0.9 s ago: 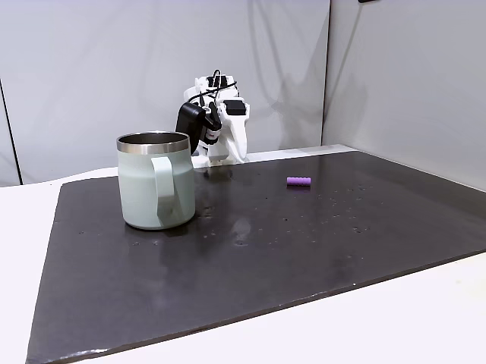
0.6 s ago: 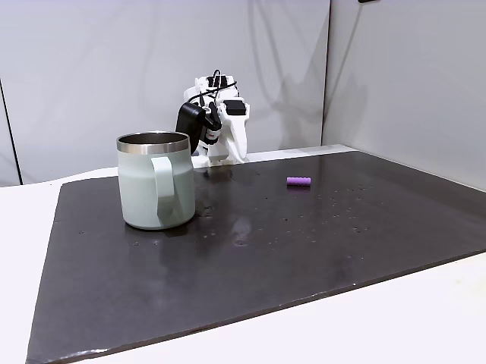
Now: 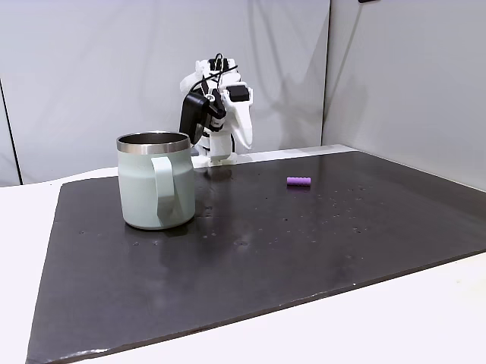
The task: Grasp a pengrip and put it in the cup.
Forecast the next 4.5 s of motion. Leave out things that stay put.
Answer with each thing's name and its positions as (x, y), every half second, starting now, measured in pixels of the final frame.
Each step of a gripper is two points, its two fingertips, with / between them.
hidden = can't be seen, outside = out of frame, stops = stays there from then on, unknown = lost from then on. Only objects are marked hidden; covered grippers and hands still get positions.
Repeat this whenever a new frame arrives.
purple pen grip: (298, 181) (298, 181) (298, 181) (298, 181) (298, 181) (299, 182) (300, 182) (303, 157) (266, 122) (205, 111)
white robot gripper: (249, 147)/(248, 149) (266, 116)/(264, 118) (285, 130)/(283, 132) (293, 154)/(290, 151) (301, 177)/(297, 170) (300, 181)/(298, 175) (298, 185)/(299, 181) (301, 161)/(302, 158) (263, 125)/(266, 123) (199, 115)/(204, 113)

